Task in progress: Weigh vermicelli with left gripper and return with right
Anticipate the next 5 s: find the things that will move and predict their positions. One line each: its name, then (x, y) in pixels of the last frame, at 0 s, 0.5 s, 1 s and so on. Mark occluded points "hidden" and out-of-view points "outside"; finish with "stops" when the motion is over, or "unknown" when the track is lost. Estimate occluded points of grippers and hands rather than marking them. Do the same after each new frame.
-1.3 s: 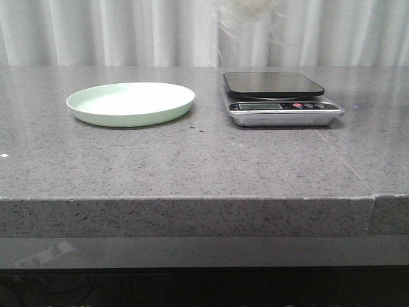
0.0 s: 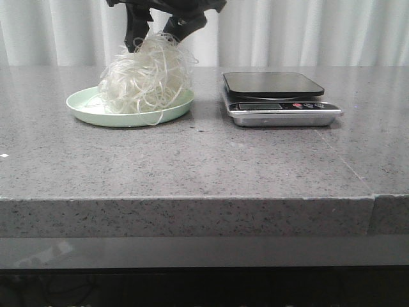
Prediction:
white vermicelli bundle: (147, 79) (152, 79) (156, 79) stops

